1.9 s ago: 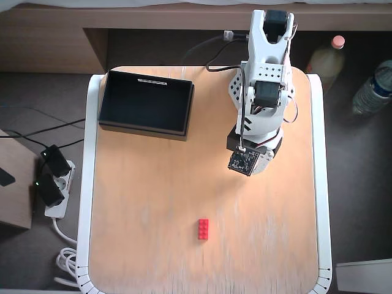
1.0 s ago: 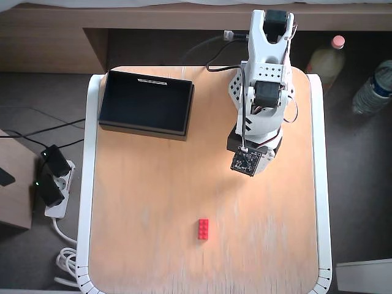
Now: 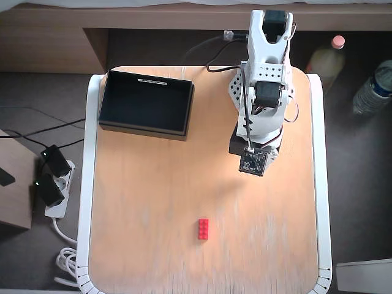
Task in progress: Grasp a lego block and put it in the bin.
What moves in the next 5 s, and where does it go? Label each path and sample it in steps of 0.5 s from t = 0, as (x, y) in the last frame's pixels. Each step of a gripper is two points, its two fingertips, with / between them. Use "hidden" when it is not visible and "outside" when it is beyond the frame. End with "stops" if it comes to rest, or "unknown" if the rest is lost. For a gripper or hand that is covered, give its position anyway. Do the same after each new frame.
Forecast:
white robot gripper: (250, 166)/(256, 168) (249, 169)/(256, 170) (247, 170)/(255, 171) (233, 186)/(246, 188) (205, 202)/(224, 206) (193, 217)/(214, 221) (191, 227)/(212, 230) (194, 228)/(211, 231) (196, 230)/(209, 232) (197, 229)/(208, 232) (186, 210)/(197, 214)

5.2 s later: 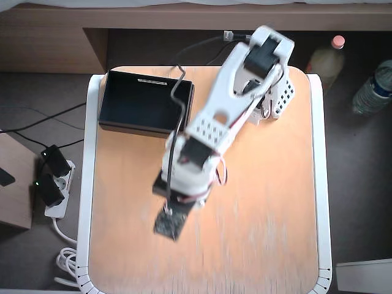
red lego block: hidden (154, 136) (157, 98) (142, 97) (139, 100) (142, 102) (149, 105) hidden (150, 105) stops
white robot gripper: (179, 198)/(189, 203) (150, 133)/(159, 142) (156, 92)/(161, 104) (140, 92)/(145, 104) (138, 95)/(142, 106) (139, 96)/(145, 109) (137, 98)/(145, 115) (137, 116)/(143, 125) (167, 171)/(175, 176) (233, 188)/(241, 189) (243, 192)/(251, 192)

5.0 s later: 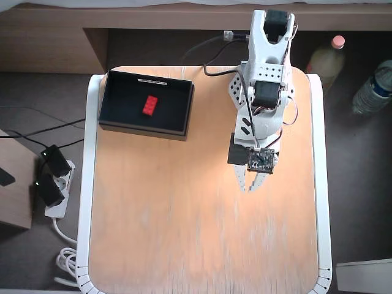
white robot gripper: (243, 192)/(251, 192) (245, 182)/(252, 183) (250, 165)/(256, 167) stops

